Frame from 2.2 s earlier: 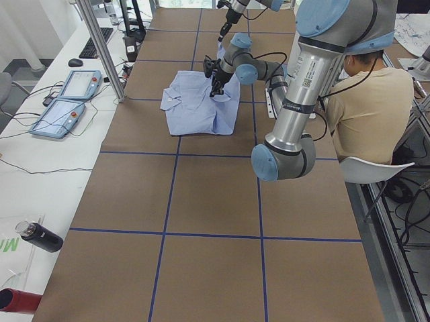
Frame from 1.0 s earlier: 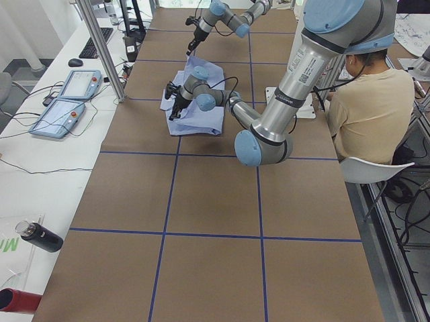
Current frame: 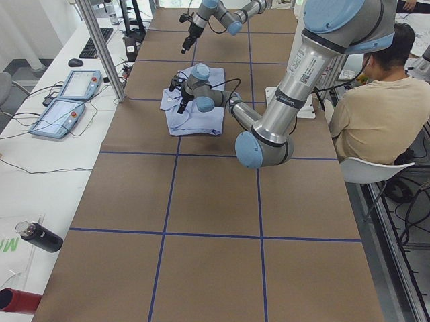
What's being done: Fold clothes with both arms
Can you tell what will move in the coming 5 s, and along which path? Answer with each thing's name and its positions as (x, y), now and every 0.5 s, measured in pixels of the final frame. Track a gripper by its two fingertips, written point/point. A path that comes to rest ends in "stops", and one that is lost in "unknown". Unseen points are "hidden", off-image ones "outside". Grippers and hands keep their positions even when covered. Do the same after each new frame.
robot's left gripper: (178, 113)/(183, 101) (187, 113)/(192, 102) (184, 114)/(188, 105) (185, 107)/(185, 107) (177, 101)/(177, 101) (165, 104)/(166, 103) (167, 99)/(170, 91) (184, 106)/(189, 93) (203, 123)/(208, 109) (215, 129)/(217, 119) (215, 133)/(217, 125)

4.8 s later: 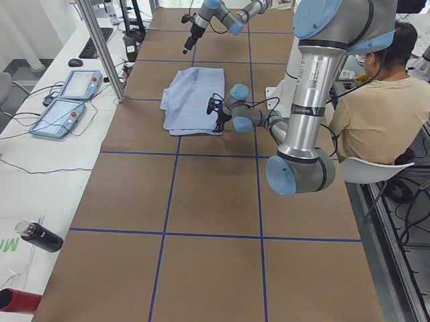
light blue shirt: (194, 101) (193, 102) (192, 103) (191, 104) (184, 110) (176, 113) (171, 114) (171, 114) (172, 113) (173, 113) (175, 111)
robot's left gripper: (215, 131)/(217, 123) (215, 134)/(217, 126) (216, 127)/(216, 126) (207, 132)/(207, 132) (165, 143)/(165, 143) (135, 129)/(135, 129) (142, 120)/(147, 112) (154, 116)/(161, 104) (157, 117)/(164, 105) stops
robot's right gripper: (185, 55)/(190, 51) (185, 55)/(190, 51) (185, 55)/(190, 52) (186, 56)/(190, 53) (186, 57)/(191, 53) (187, 59)/(192, 55) (193, 67)/(198, 64) (204, 81)/(210, 77) (207, 88)/(212, 85) (209, 90)/(213, 87) (209, 90)/(212, 88)

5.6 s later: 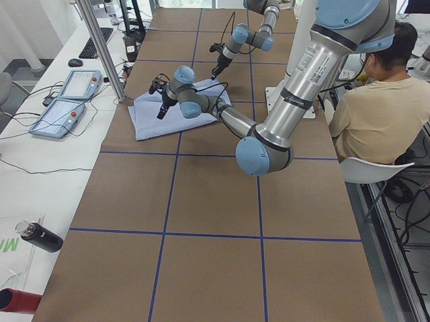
light blue shirt: (177, 109) (187, 106) (196, 103) (196, 103) (196, 102) stops
robot's left gripper: (159, 118)/(165, 105) (161, 116)/(168, 103) (183, 112)/(188, 98) (220, 116)/(219, 100) (235, 116)/(233, 108) (247, 117)/(244, 109) (249, 117)/(246, 110) (248, 117)/(245, 110) (246, 116)/(244, 110) (245, 115)/(244, 111) (246, 100)/(246, 100)
robot's right gripper: (213, 82)/(213, 82) (228, 79)/(228, 79) (231, 80)/(231, 80) (228, 78)/(228, 78) (226, 76)/(226, 76) stops

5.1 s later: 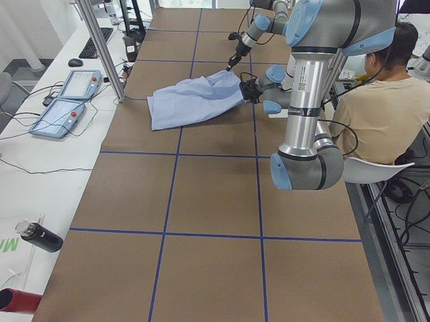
light blue shirt: (196, 99) (208, 98) (213, 98) (209, 100) (204, 102) (200, 104) (198, 104) stops
robot's left gripper: (246, 97)/(246, 97) (254, 73)/(254, 73) (227, 80)/(227, 80) (194, 95)/(193, 95) (178, 109)/(178, 109) (171, 115)/(171, 115) (170, 118)/(171, 112) (175, 117)/(180, 105) (172, 134)/(184, 122) (165, 189)/(181, 173) (184, 224)/(196, 202)
robot's right gripper: (228, 72)/(228, 72) (240, 55)/(240, 55) (228, 58)/(228, 58) (208, 64)/(208, 64) (191, 75)/(191, 75) (185, 81)/(185, 81) (181, 82)/(187, 77) (180, 67)/(185, 61) (191, 28)/(192, 21) (207, 3)/outside (222, 7)/(222, 1)

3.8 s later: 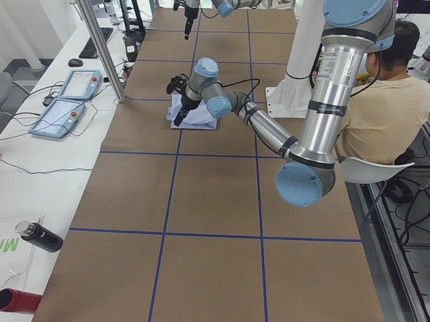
robot's left gripper: (176, 125)/(185, 112) (163, 166)/(178, 154) (181, 218)/(193, 198) (189, 229)/(200, 207) (196, 234)/(203, 210) (204, 238)/(210, 214) (213, 235)/(221, 212) stops
robot's right gripper: (187, 42)/(189, 35) (199, 9)/(198, 2) (221, 5)/outside (221, 9)/(221, 3) stops

